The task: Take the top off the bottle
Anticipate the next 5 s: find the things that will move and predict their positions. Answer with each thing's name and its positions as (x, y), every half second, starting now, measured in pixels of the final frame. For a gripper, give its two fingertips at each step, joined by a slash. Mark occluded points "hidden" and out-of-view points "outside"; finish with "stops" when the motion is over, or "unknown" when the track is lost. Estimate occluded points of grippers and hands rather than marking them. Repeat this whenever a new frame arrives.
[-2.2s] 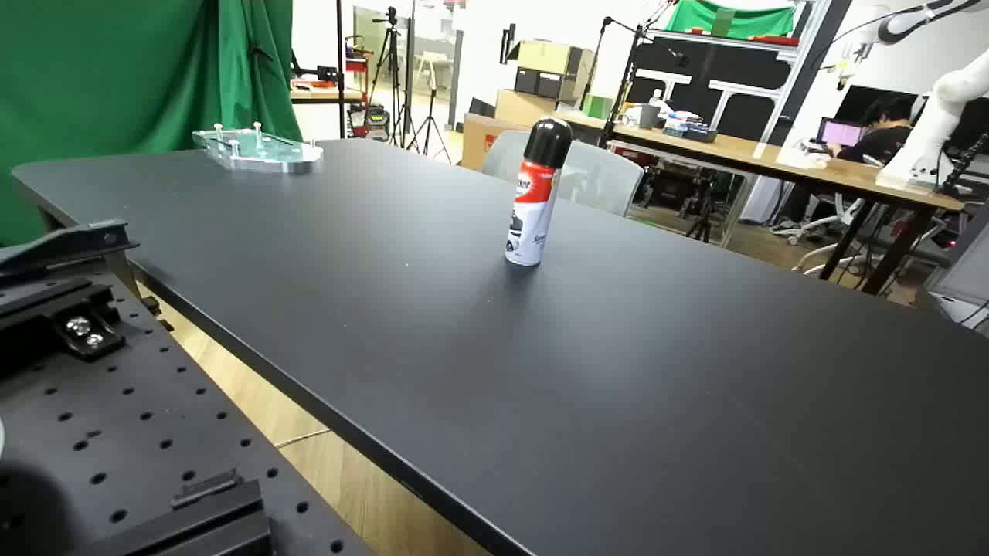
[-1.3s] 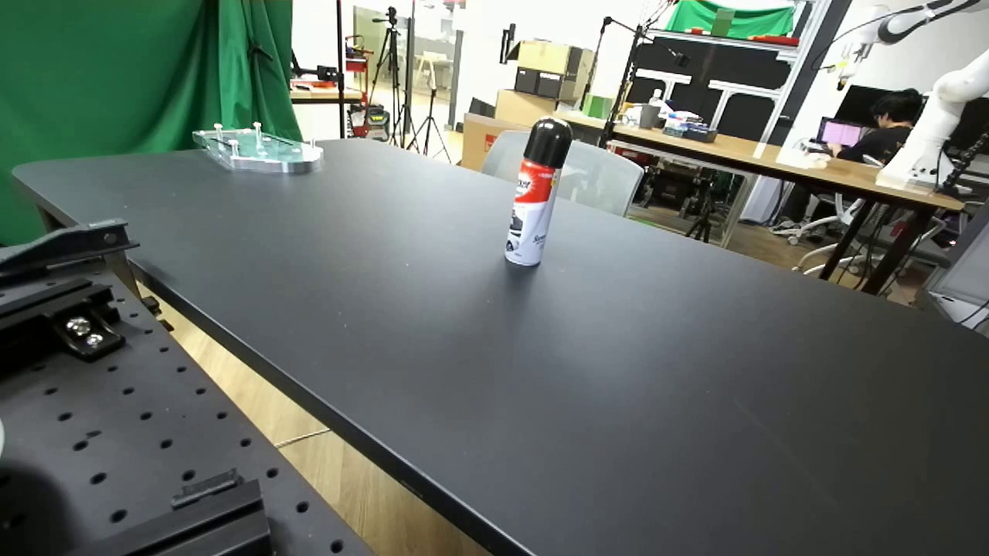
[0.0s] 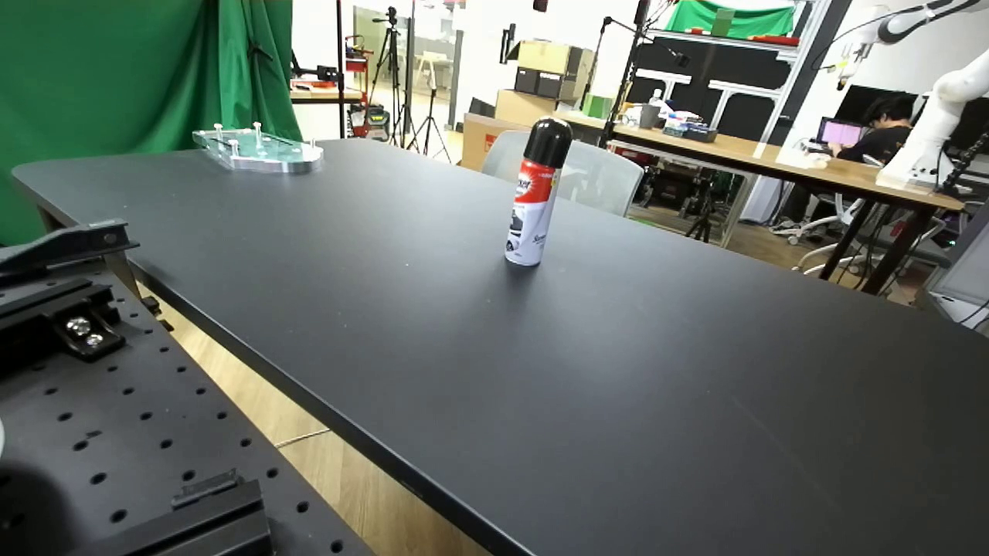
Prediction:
gripper: (636, 25)/(544, 14) (611, 68)/(530, 56) (614, 71)/(537, 62) (586, 105)/(514, 91) (587, 120)/(518, 106) (588, 127)/(522, 114) (573, 137)/(533, 128) (570, 126)/(531, 119) (565, 112)/(525, 105) (569, 135)/(527, 127) (575, 140)/(534, 131)

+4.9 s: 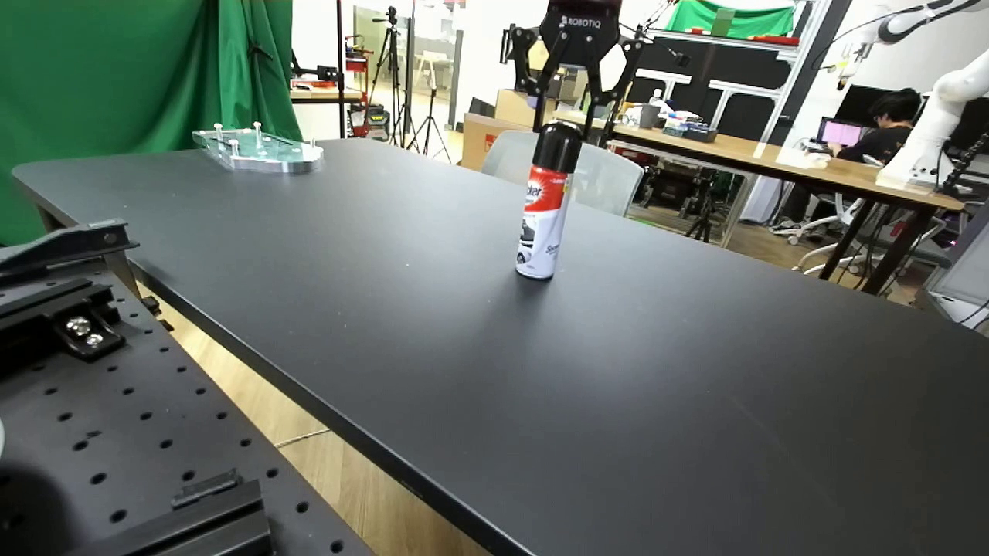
black plastic cap: (558, 148) (545, 146) (542, 144) (528, 140) (506, 134) (483, 128) (490, 122) (503, 116) (536, 115) (562, 133) (571, 155)
red and white spray can: (544, 218) (530, 212) (527, 211) (513, 207) (494, 203) (474, 199) stops
gripper: (583, 139)/(540, 133) (558, 139)/(518, 126) (559, 137)/(518, 127) (575, 133)/(533, 131) (536, 131)/(496, 122) (506, 127)/(466, 112) (511, 118)/(471, 102) (528, 113)/(488, 99) (561, 103)/(520, 97) (588, 124)/(545, 118) (605, 172)/(561, 164)

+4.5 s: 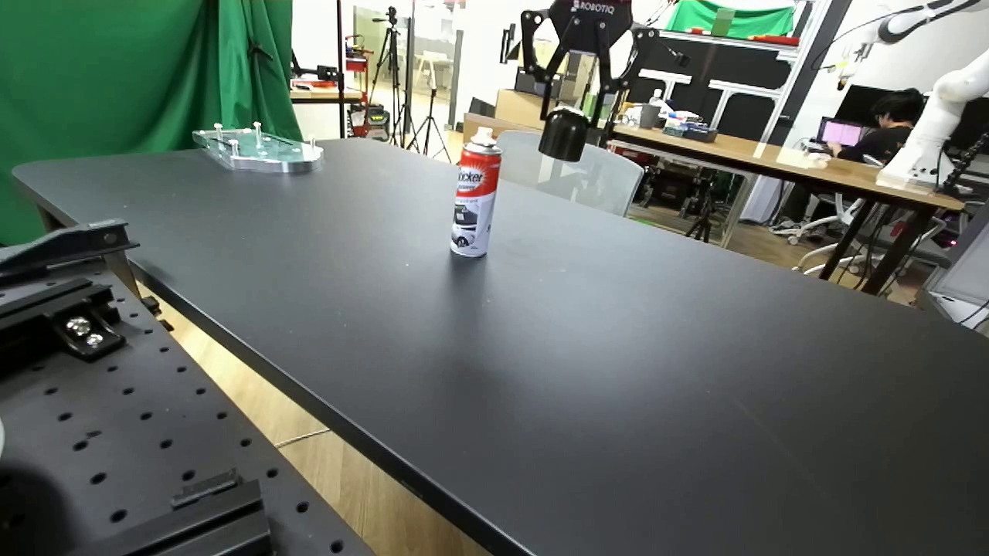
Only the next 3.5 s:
black plastic cap: (564, 134) (571, 156) (578, 178) (583, 205) (587, 240) (588, 256) stops
gripper: (590, 127)/(547, 121) (604, 174)/(561, 165) (604, 172)/(561, 163) (606, 201)/(569, 189) (609, 240)/(576, 225) (615, 256)/(583, 242) (625, 254)/(573, 230) (637, 218)/(583, 196)

